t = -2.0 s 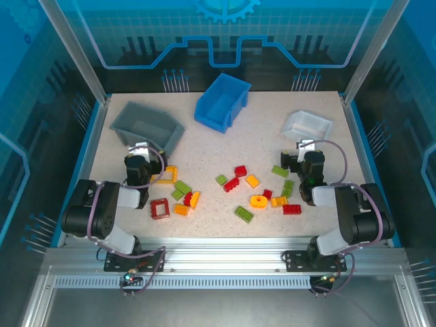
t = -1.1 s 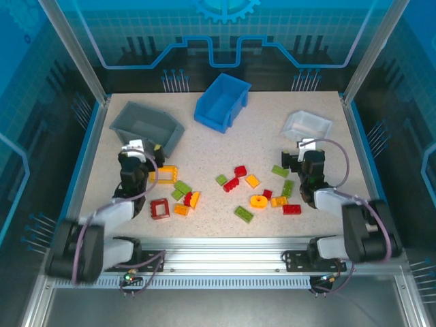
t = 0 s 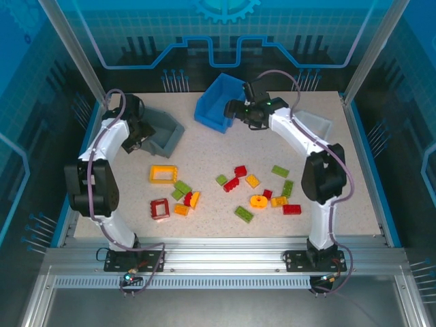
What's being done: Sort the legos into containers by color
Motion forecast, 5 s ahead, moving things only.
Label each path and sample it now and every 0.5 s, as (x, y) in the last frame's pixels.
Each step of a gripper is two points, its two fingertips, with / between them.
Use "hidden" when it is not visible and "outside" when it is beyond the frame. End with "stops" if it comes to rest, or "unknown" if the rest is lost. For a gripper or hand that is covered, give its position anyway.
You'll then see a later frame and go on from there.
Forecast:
gray bin: (147, 129) (147, 131) (157, 133) (169, 130) (182, 129) stops
blue bin: (222, 103) (222, 103) (224, 106) (230, 118) (231, 128) (224, 128) stops
robot's left gripper: (133, 147)/(148, 135) (134, 147)/(145, 140) (138, 139)/(139, 138) (151, 135)/(152, 134) (166, 128)/(167, 128) (164, 129)/(165, 129) (157, 134)/(167, 133) (163, 120)/(180, 117) (229, 158)/(244, 162) (212, 190)/(229, 197) (205, 193)/(222, 198)
robot's right gripper: (229, 112)/(248, 119) (229, 105)/(244, 111) (233, 109)/(241, 112) (249, 122)/(252, 122) (245, 130)/(249, 130) (237, 128)/(241, 128) (232, 128)/(243, 129) (291, 119)/(303, 130) (304, 134)/(306, 152) (305, 127)/(306, 144) (303, 130)/(304, 142)

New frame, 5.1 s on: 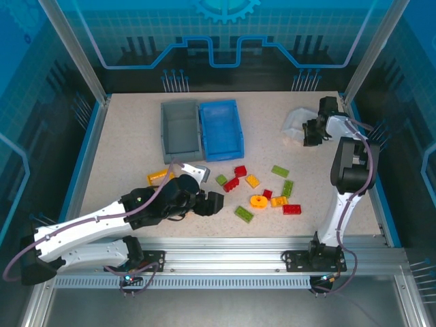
clear plastic bin: (305, 127) (288, 129) (271, 131) (262, 135) stops
yellow lego window frame: (161, 179) (161, 179) (161, 179) (161, 179) (161, 179) hidden hidden (156, 173) (173, 128) (180, 115) (181, 120)
robot's left gripper: (204, 193)/(222, 198) (199, 188)/(217, 193) (192, 186)/(211, 190) (191, 187)/(211, 191) (189, 187)/(209, 191) (149, 183)/(165, 176) (145, 191)/(154, 186) (145, 183)/(146, 182) (162, 128)/(163, 128) (167, 119)/(168, 119) (169, 122)/(170, 122)
robot's right gripper: (303, 133)/(304, 142) (305, 131)/(306, 133) (279, 131)/(281, 131) (270, 135)/(272, 135) (265, 133)/(275, 134) (238, 135)/(252, 131) (190, 199)/(201, 188) (189, 197)/(201, 187) (202, 158)/(216, 152) (197, 143)/(212, 139) (197, 145)/(213, 141)

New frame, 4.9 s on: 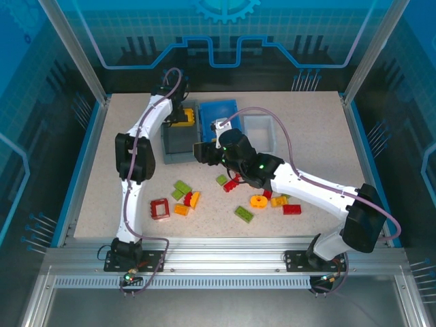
yellow lego window frame: (182, 118) (180, 128) stops
red lego window frame: (160, 208) (160, 208) (160, 208) (160, 208) (161, 210) (167, 193) (199, 147) (218, 122) (217, 123) stops
robot's left gripper: (168, 121)/(170, 121) (168, 123)/(176, 122) (149, 121)/(160, 119) (118, 197)/(131, 190) (112, 212)/(125, 205) (115, 210)/(128, 203) (164, 172)/(173, 167) (196, 154)/(206, 151) (197, 153)/(207, 150) (192, 161)/(203, 158) (206, 175)/(217, 174)
robot's right gripper: (197, 145)/(213, 141) (200, 149)/(215, 146) (182, 184)/(194, 177) (162, 202)/(171, 199) (164, 206)/(169, 205) (168, 201)/(170, 201) (219, 128)/(221, 128) (220, 120)/(222, 119) (216, 122)/(224, 122) (226, 95)/(235, 95) (267, 151)/(280, 152)

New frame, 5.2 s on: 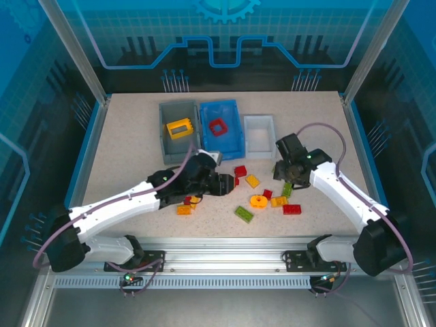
long green lego brick: (287, 189) (287, 189) (284, 180) (270, 152) (258, 132) (254, 136) stops
robot's left gripper: (220, 181)/(232, 182) (235, 190)/(246, 192) (235, 188)/(247, 190) (228, 162)/(240, 163) (232, 150)/(245, 150) (230, 152)/(243, 152) (209, 167)/(222, 167) (172, 207)/(189, 203) (172, 212)/(190, 207) (176, 215)/(191, 213) (175, 213)/(186, 212)
robot's right gripper: (280, 173)/(297, 177) (282, 185)/(297, 190) (284, 188)/(292, 190) (264, 141)/(271, 142) (255, 130)/(261, 130) (251, 133)/(262, 134) (255, 126)/(266, 126) (224, 209)/(235, 203) (216, 208)/(228, 202) (212, 209)/(224, 203) (212, 209)/(224, 203)

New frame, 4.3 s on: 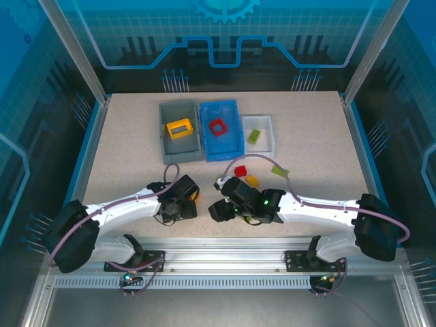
square red lego brick: (240, 171) hidden hidden hidden hidden hidden (240, 171) (240, 171) (233, 162) (225, 152) (220, 146)
robot's left gripper: (174, 216)/(190, 213) (177, 213)/(188, 212) (177, 185)/(188, 183) (176, 142)/(187, 140) (175, 141)/(185, 139) (172, 144)/(186, 141) (179, 137)/(193, 134) (192, 183)/(206, 181) (191, 182)/(205, 180) (190, 171)/(204, 169) (183, 179)/(197, 176)
robot's right gripper: (212, 209)/(224, 202) (212, 210)/(224, 203) (210, 194)/(223, 188) (203, 156)/(217, 153) (204, 160)/(217, 157) (215, 162)/(230, 160) (239, 167)/(254, 165) (234, 171)/(248, 168) (237, 169)/(246, 167) (218, 143)/(226, 142) (216, 142)/(229, 141)

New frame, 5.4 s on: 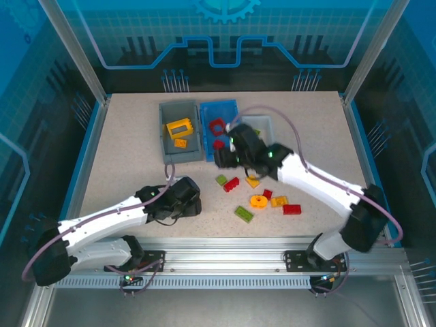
curved yellow lego brick: hidden (195, 200) hidden hidden (202, 195) (204, 196) (205, 197) (201, 179) (195, 157) (192, 143) (191, 143)
small red lego brick: hidden hidden hidden hidden (194, 193) (193, 197) (192, 201) stops
robot's left gripper: (181, 207)/(196, 206) (186, 209)/(201, 208) (190, 202)/(205, 202) (199, 205)/(211, 205) (201, 178)/(216, 179) (200, 186)/(214, 188) (203, 195)/(209, 196) (190, 159)/(196, 159) (184, 135)/(189, 134) (181, 139)/(192, 136) (188, 133)/(201, 130)
robot's right gripper: (218, 156)/(232, 153) (220, 207)/(233, 201) (220, 204)/(233, 199) (223, 200)/(236, 195) (233, 194)/(246, 191) (234, 196)/(248, 192) (234, 198)/(247, 195) (221, 193)/(232, 187) (203, 176)/(215, 170) (215, 167)/(229, 162) (272, 160)/(288, 163)

